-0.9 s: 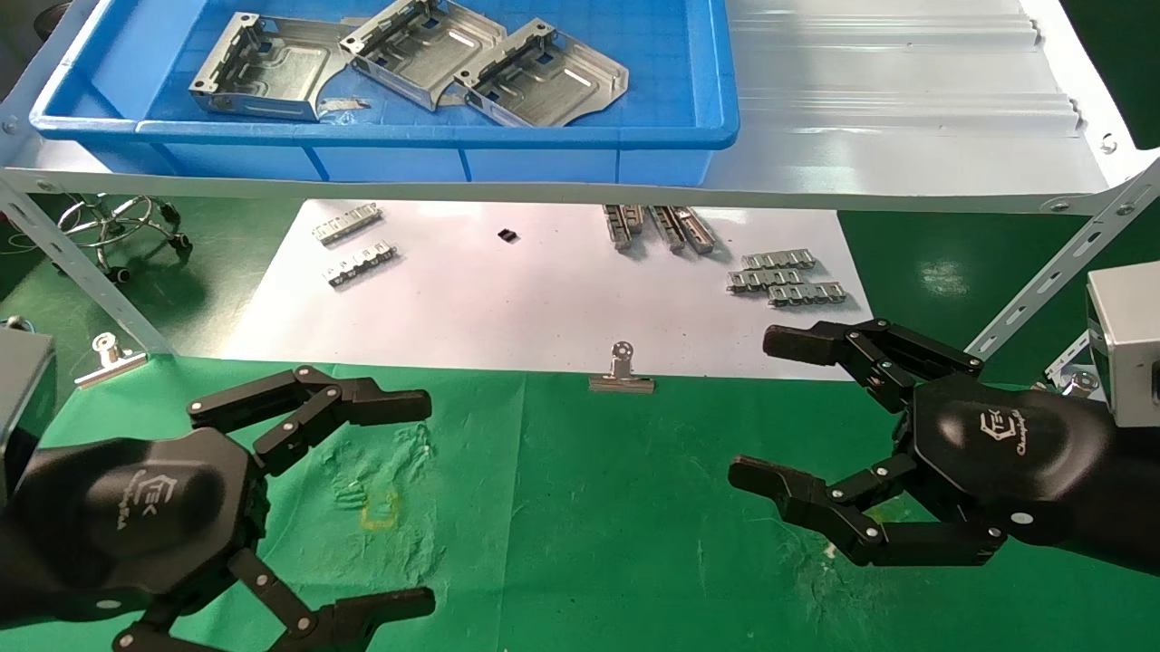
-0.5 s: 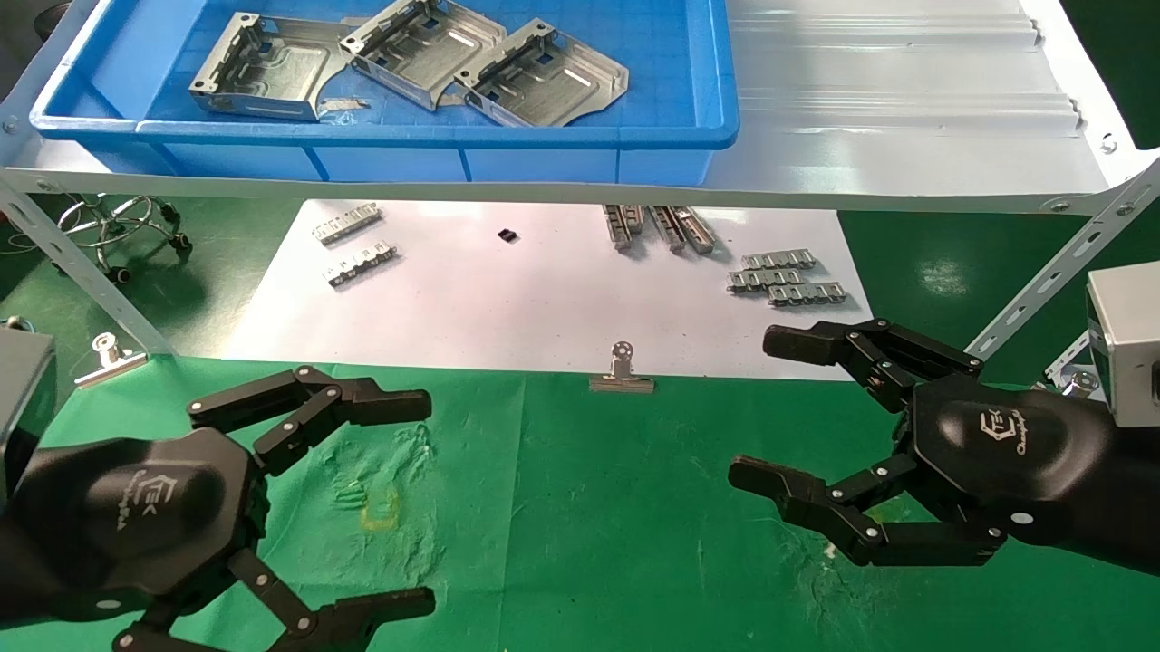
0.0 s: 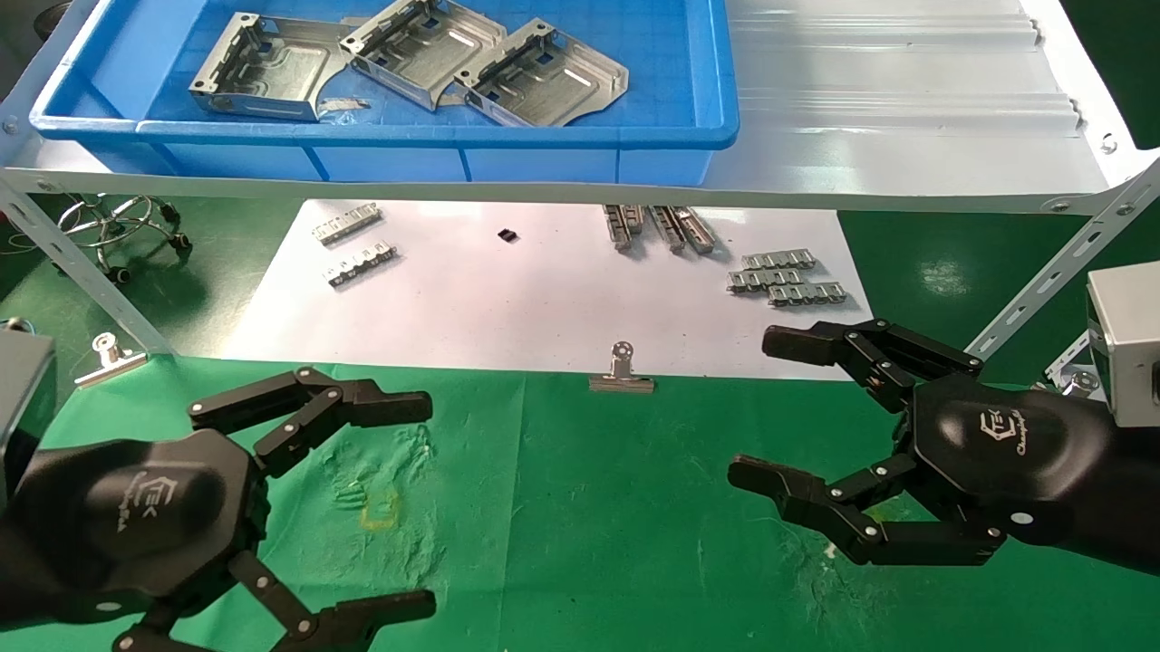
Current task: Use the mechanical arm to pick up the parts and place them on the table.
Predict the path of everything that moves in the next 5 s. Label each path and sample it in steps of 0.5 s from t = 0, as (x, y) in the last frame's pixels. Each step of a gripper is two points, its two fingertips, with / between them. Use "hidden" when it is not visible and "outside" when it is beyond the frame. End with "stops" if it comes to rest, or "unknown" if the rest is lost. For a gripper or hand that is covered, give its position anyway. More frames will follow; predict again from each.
silver metal bracket: (544, 76) (544, 76) (544, 76) (544, 76) (544, 76) (544, 76) (535, 70) (535, 60) (522, 5) (477, 96) (417, 381)
robot's left gripper: (405, 575)/(406, 423) (473, 343)/(441, 244) (519, 116)/(467, 51) (536, 76)/(483, 18) (539, 95)/(490, 38) (525, 93)/(487, 52) (508, 73)/(491, 56) (503, 44)/(495, 36) outside (441, 61)/(436, 47) (398, 309)/(397, 294)
robot's right gripper: (689, 463)/(718, 340) (683, 451)/(708, 346) (675, 421)/(689, 364) (675, 398)/(679, 382) stops

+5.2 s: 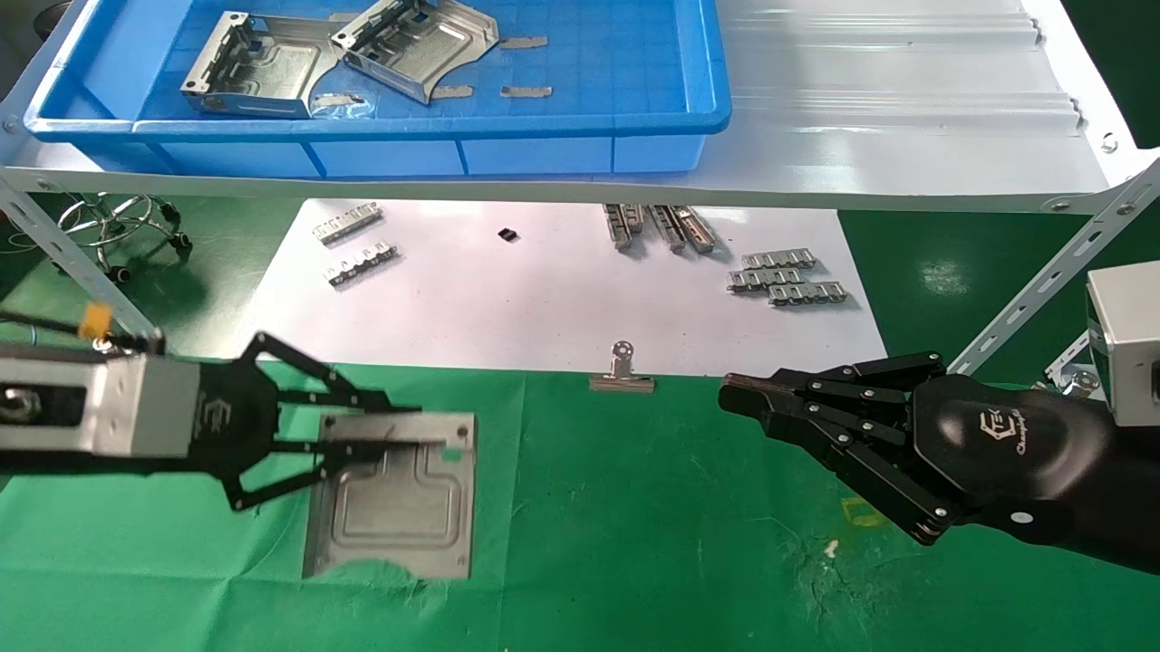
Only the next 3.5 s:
silver metal bracket: (393, 494) (378, 522) (375, 520) (379, 502) stops
robot's left gripper: (390, 436)/(392, 421) (375, 501)/(377, 488) (379, 487)/(380, 476) (376, 483)/(379, 464) (381, 513)/(387, 460) (403, 520)/(404, 430) (411, 530)/(408, 417) (404, 563)/(403, 426)
robot's right gripper: (676, 393)/(677, 387) (676, 393)/(677, 387) (676, 393)/(677, 387) (676, 393)/(677, 387) (676, 393)/(677, 387) (674, 403)/(681, 378) (676, 430)/(695, 357) (686, 457)/(713, 343)

